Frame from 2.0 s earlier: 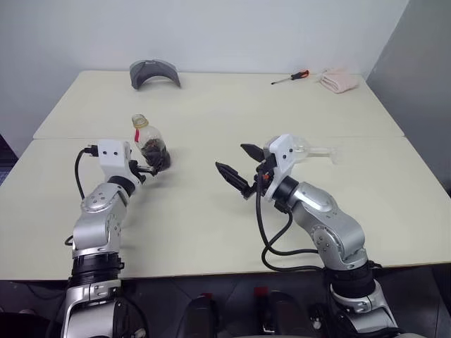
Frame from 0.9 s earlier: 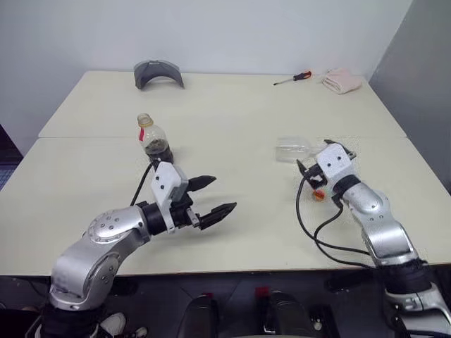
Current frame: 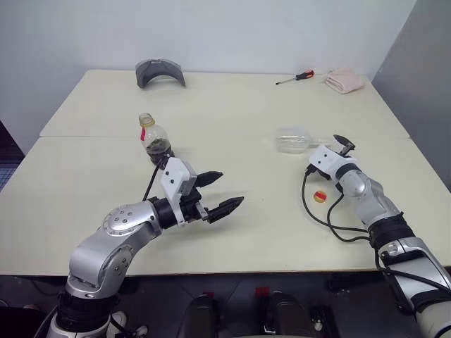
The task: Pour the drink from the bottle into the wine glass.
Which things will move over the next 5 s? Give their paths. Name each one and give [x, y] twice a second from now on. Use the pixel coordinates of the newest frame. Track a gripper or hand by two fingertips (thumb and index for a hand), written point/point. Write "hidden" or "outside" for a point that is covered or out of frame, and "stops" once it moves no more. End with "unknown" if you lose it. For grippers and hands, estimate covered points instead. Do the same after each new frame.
clear wine glass: [305, 142] [301, 137] [302, 138] [301, 139] [301, 142] [302, 145] [302, 146] [302, 146] [302, 146] [302, 139] [269, 108]
left gripper: [223, 174]/[244, 197] [223, 168]/[245, 190] [220, 167]/[242, 188] [220, 167]/[242, 188] [220, 168]/[242, 188] [220, 168]/[242, 188] [221, 167]/[242, 188] [220, 166]/[242, 187] [220, 165]/[242, 185] [220, 165]/[242, 185] [211, 173]/[235, 191]
right gripper: [312, 151]/[333, 135] [309, 146]/[325, 129] [308, 143]/[323, 125] [311, 146]/[328, 128] [314, 150]/[331, 132] [314, 150]/[332, 132] [311, 146]/[328, 129] [312, 146]/[330, 127] [311, 144]/[322, 131] [314, 142]/[318, 138] [283, 123]/[287, 119]
human hand: outside outside outside [364, 138]/[347, 126] [350, 146]/[329, 129] [357, 149]/[336, 130] outside outside outside outside outside

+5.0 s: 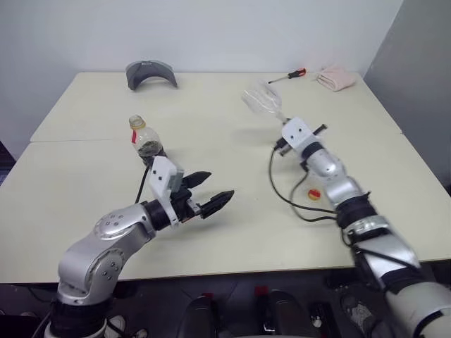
clear wine glass: [269, 108] [235, 118] [235, 130] [253, 138] [246, 138] [222, 137] [220, 141] [220, 142] [219, 142] [222, 142] [224, 142]
left gripper: [211, 173]/[235, 191] [204, 179]/[228, 194] [197, 181]/[222, 194] [195, 179]/[221, 193] [194, 179]/[219, 192] [179, 183]/[206, 194] [146, 178]/[178, 186] [142, 174]/[175, 181] [144, 176]/[175, 183] [127, 170]/[162, 173] [126, 160]/[161, 162]
right gripper: [283, 123]/[287, 119] [234, 144]/[239, 142] [235, 151]/[240, 149] [248, 155]/[254, 153] [242, 155]/[247, 153] [220, 156]/[225, 154] [219, 158]/[225, 156] [216, 162]/[235, 152] [234, 185]/[253, 170] [246, 195]/[264, 175] [247, 195]/[265, 174]

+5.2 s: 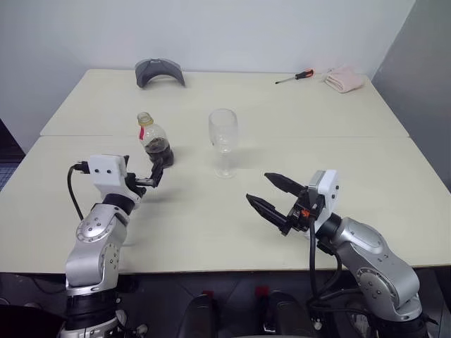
plastic drink bottle: [156, 142] [156, 142] [156, 142] [156, 142] [156, 142] [157, 138] [159, 133] [171, 118] [190, 95] [190, 90] [188, 89]
left gripper: [128, 156]/[161, 158] [132, 150]/[165, 154] [134, 142]/[167, 148] [137, 136]/[170, 143] [145, 132]/[176, 139] [149, 127]/[177, 134] [152, 123]/[176, 128] [168, 108]/[188, 115] [192, 87]/[209, 97] [194, 82]/[209, 95] [197, 81]/[205, 95]
right gripper: [246, 194]/[264, 174] [244, 189]/[263, 170] [241, 184]/[261, 165] [239, 180]/[259, 161] [238, 178]/[258, 160] [238, 177]/[258, 159] [238, 176]/[258, 158] [238, 166]/[258, 147] [235, 145]/[256, 127] [232, 137]/[255, 119] [233, 138]/[256, 121]

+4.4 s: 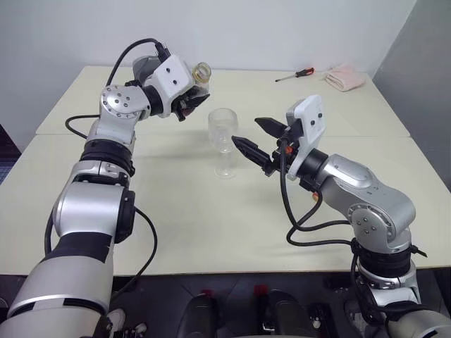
plastic drink bottle: [191, 90] [188, 89] [185, 88] [184, 86] [185, 80] [183, 75] [183, 75] [181, 73] stops
left gripper: [193, 82]/[210, 94] [196, 81]/[206, 95] [199, 79]/[201, 96] [202, 77]/[199, 96] [206, 74]/[202, 92] [204, 70]/[199, 87] [204, 70]/[199, 88] [202, 67]/[197, 84] [200, 66]/[196, 84] stops

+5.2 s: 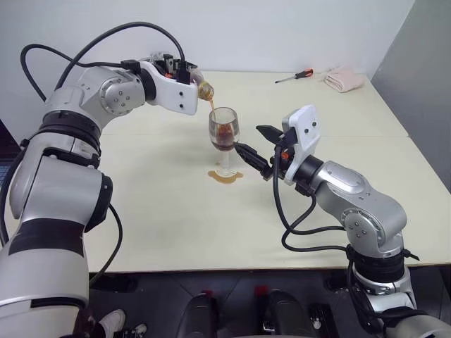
plastic drink bottle: [179, 71] [179, 71] [178, 71] [178, 71] [177, 71] [177, 78] [177, 91] [187, 98] [175, 111] [150, 135] [140, 146]
left gripper: [197, 66]/[194, 84] [197, 66]/[194, 84] [197, 67]/[193, 84] [197, 67]/[192, 84] [196, 67]/[192, 85] [196, 74]/[192, 92] [195, 84]/[193, 102] [192, 90]/[206, 102] [172, 101]/[194, 108] [142, 126]/[164, 129] [131, 135]/[154, 137]
right gripper: [234, 143]/[256, 127] [234, 143]/[256, 127] [234, 143]/[256, 127] [234, 144]/[256, 127] [234, 144]/[256, 127] [234, 144]/[256, 127] [234, 144]/[256, 128] [235, 145]/[256, 129] [226, 148]/[247, 129] [221, 148]/[243, 129] [217, 152]/[237, 131]

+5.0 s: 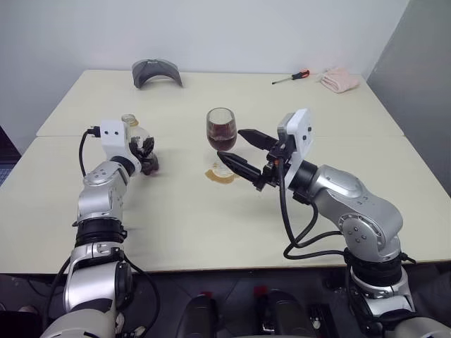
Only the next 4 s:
left gripper: [131, 135]/[154, 137] [132, 134]/[154, 136] [128, 132]/[159, 134] [123, 134]/[158, 135] [118, 141]/[154, 142] [115, 150]/[151, 152] [116, 162]/[152, 165] [140, 180]/[174, 184] [159, 194]/[193, 198]
right gripper: [217, 152]/[237, 131] [220, 149]/[240, 129] [221, 149]/[242, 129] [223, 152]/[244, 132] [225, 154]/[245, 135] [226, 156]/[246, 136] [231, 161]/[252, 142] [263, 173]/[286, 159] [300, 184]/[327, 177]

